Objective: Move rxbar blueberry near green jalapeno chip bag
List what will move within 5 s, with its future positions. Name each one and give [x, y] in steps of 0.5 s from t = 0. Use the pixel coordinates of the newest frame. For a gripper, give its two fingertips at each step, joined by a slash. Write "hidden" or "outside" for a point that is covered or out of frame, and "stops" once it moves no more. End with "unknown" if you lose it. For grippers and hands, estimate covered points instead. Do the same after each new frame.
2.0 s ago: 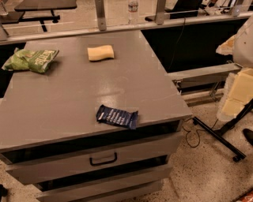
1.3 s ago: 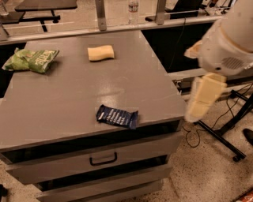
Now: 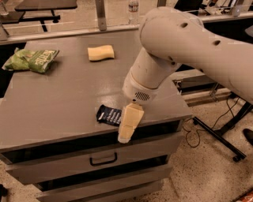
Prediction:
dark blue RXBAR snack bar: [117, 117] [117, 117] [116, 117] [114, 115] [111, 106] [109, 98] [108, 95] [102, 91] [92, 86] [84, 76] [83, 74]
robot gripper with yellow fingers: [123, 140]/[125, 86] [122, 132]/[121, 100] [121, 125]/[119, 109] [119, 121]/[118, 108] [117, 112]/[116, 99] [115, 104]/[114, 91] [115, 101]/[114, 88] [108, 93]/[107, 82] [96, 75]/[94, 71] [86, 66]/[84, 62] [81, 59]/[79, 55]

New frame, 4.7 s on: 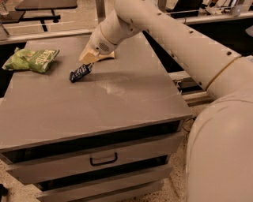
dark blue RXBAR snack bar: [81, 73] [83, 74] [84, 75] [84, 75] [84, 75] [84, 75] [84, 75] [84, 75] [83, 75] [81, 74] [76, 63]
robot gripper with yellow fingers: [83, 62]/[81, 59] [80, 58]/[78, 54] [81, 59]/[79, 54] [84, 62]/[82, 58] [86, 69]/[85, 59] [87, 78]/[87, 59] [89, 87]/[90, 60] [84, 84]/[85, 67] [84, 81]/[84, 69] [82, 78]/[81, 69] [77, 67]/[77, 58]

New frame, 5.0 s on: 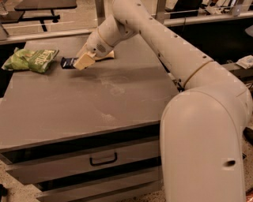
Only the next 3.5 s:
dark blue RXBAR snack bar: [76, 63] [70, 60] [67, 60] [65, 62] [65, 67] [67, 72] stops
robot gripper with yellow fingers: [77, 67]/[77, 58] [70, 64]/[71, 55] [67, 65]/[68, 55] [65, 67]/[66, 58] [63, 72]/[66, 57] [64, 76]/[68, 53] [70, 75]/[75, 45] [83, 68]/[85, 32]

